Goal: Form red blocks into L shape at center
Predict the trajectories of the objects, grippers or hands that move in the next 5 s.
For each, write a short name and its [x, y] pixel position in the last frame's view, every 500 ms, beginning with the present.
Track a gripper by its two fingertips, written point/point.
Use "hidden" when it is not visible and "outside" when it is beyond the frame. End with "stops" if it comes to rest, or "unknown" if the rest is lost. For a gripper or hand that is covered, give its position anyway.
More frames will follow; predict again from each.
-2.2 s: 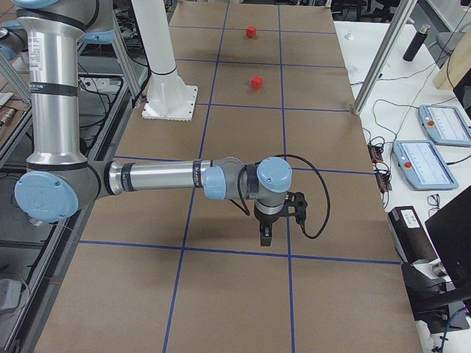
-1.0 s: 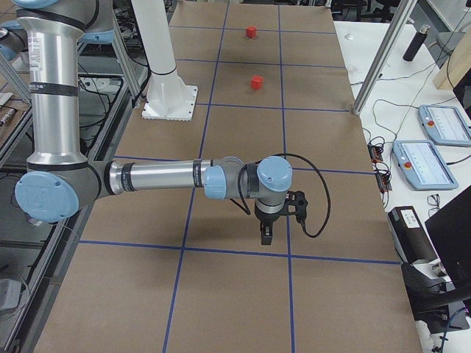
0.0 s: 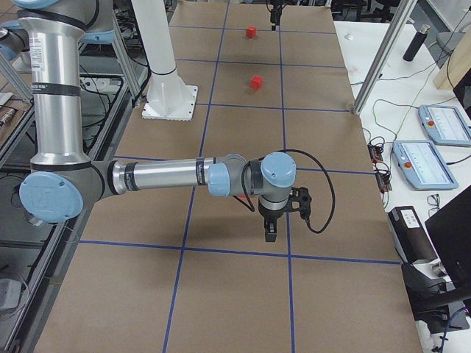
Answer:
red block: [256, 82] [256, 82] [256, 82] [256, 82] [256, 82] [256, 82] [258, 83] [261, 83] [264, 85] [268, 92] [272, 99]
robot's left gripper: [277, 26]/[273, 31] [269, 47]/[265, 55] [261, 63]/[257, 72] [261, 73]/[257, 81] [260, 75]/[256, 84] [257, 78]/[253, 86] [257, 80]/[253, 86] [260, 78]/[258, 83] [264, 84]/[264, 90] [268, 91]/[269, 97] [270, 95]/[271, 101]

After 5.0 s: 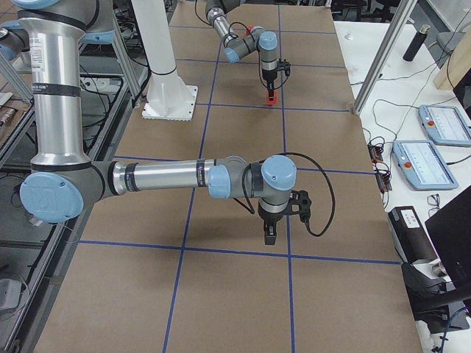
robot's left gripper: [270, 95]/[271, 101] [271, 97]/[271, 103] [272, 99]/[272, 105] [272, 99]/[272, 106] [272, 95]/[273, 105] [278, 73]/[279, 82] [285, 48]/[284, 58] [286, 43]/[285, 53] stops
robot's right gripper: [267, 214]/[268, 240] [267, 214]/[268, 240] [267, 214]/[268, 240] [267, 214]/[268, 240] [269, 212]/[270, 237] [275, 202]/[278, 227] [273, 185]/[279, 208] [263, 178]/[264, 201] [251, 178]/[250, 200] [242, 179]/[242, 198] [239, 172]/[238, 190]

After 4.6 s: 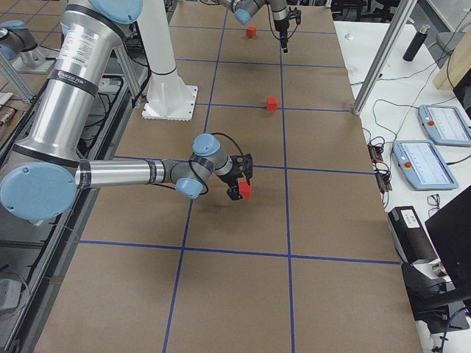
red block: [244, 190] [244, 190] [244, 190] [244, 190] [244, 190] [244, 190] [248, 180] [252, 171] [253, 149] [254, 125] [254, 100]
robot's right gripper: [241, 178]/[241, 197] [238, 173]/[237, 190] [240, 176]/[240, 193] [240, 180]/[240, 197] [240, 182]/[240, 197] [242, 182]/[242, 196] [242, 184]/[242, 196] [247, 171]/[247, 181] [263, 133]/[264, 142] [261, 99]/[262, 107] [250, 92]/[252, 98]

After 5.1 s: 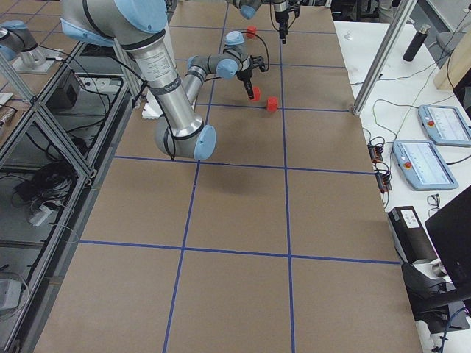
red block: [255, 93] [256, 95] [257, 96] [259, 99] [261, 101] stops
robot's right gripper: [250, 92]/[252, 98] [252, 93]/[253, 99] [253, 94]/[254, 100] [255, 97]/[256, 103] [257, 99]/[257, 105] [259, 98]/[260, 104] stops

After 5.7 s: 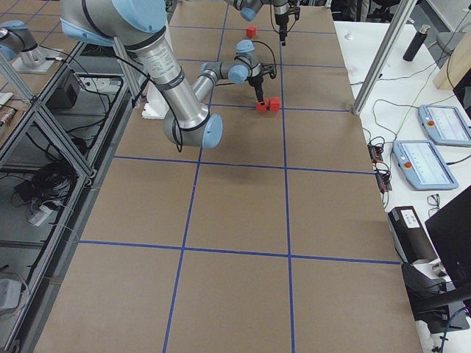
robot's left gripper: [284, 37]/[283, 46] [284, 37]/[283, 46] [285, 35]/[283, 44] [277, 23]/[274, 31] [256, 16]/[252, 22] [250, 14]/[244, 21] [251, 16]/[245, 23] [254, 19]/[249, 25] [255, 20]/[250, 26] [253, 22]/[249, 28] [253, 24]/[248, 30]
robot's right gripper: [261, 94]/[263, 104] [262, 93]/[263, 104] [266, 88]/[267, 99] [273, 83]/[275, 95] [276, 91]/[278, 103] [276, 96]/[278, 109] stops

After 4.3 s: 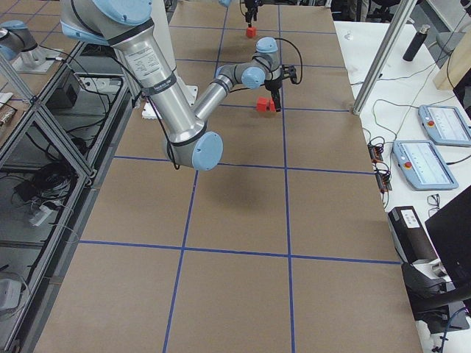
red block: [251, 32] [251, 32] [251, 32] [251, 32] [252, 33] [256, 35] [259, 38] [268, 49] [276, 60] [284, 71] hidden
robot's left gripper: [254, 21]/[249, 27] [253, 23]/[248, 29] [253, 26]/[248, 32] [252, 27]/[247, 33] [251, 28]/[246, 34] [249, 32]/[247, 35] [255, 37]/[256, 39] [274, 43]/[277, 44] [281, 58]/[286, 62] [276, 76]/[284, 79] [274, 83]/[284, 85]
robot's right gripper: [276, 98]/[278, 111] [276, 99]/[278, 112] [275, 99]/[278, 112] [275, 100]/[278, 112] [275, 100]/[277, 113] [275, 100]/[277, 113] [275, 101]/[278, 114] [275, 104]/[277, 117] [276, 106]/[278, 118] [276, 109]/[278, 122] [280, 110]/[281, 123]

